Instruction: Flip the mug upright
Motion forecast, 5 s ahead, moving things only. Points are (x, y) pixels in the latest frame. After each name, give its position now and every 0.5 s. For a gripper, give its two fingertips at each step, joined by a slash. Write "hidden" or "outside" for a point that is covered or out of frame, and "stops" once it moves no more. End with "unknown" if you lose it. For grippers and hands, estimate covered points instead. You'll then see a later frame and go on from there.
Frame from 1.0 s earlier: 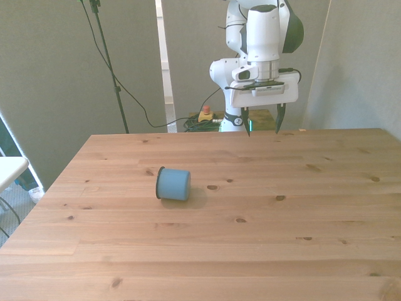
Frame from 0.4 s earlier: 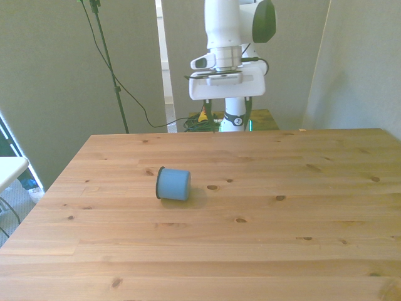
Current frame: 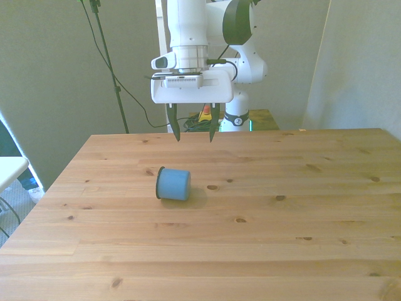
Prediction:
gripper: (179, 138)/(209, 139) (142, 141)/(170, 143) (149, 167)/(176, 164) (151, 175)/(176, 168) (162, 175)/(185, 162) (165, 179)/(185, 164) (170, 180)/(188, 163) (174, 183)/(192, 166) (176, 180)/(190, 165) (181, 177)/(186, 171) (181, 173)/(181, 173)

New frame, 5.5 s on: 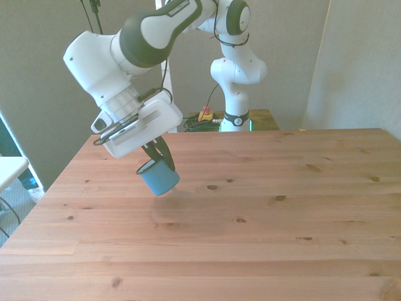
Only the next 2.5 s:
blue enamel mug: (159, 176) (170, 170) (180, 171) (183, 174) stops
gripper: (172, 169)/(172, 169) (187, 164)/(187, 164) (194, 168)/(194, 168) (196, 173)/(196, 173) (196, 173)/(197, 173) (193, 149)/(207, 149)

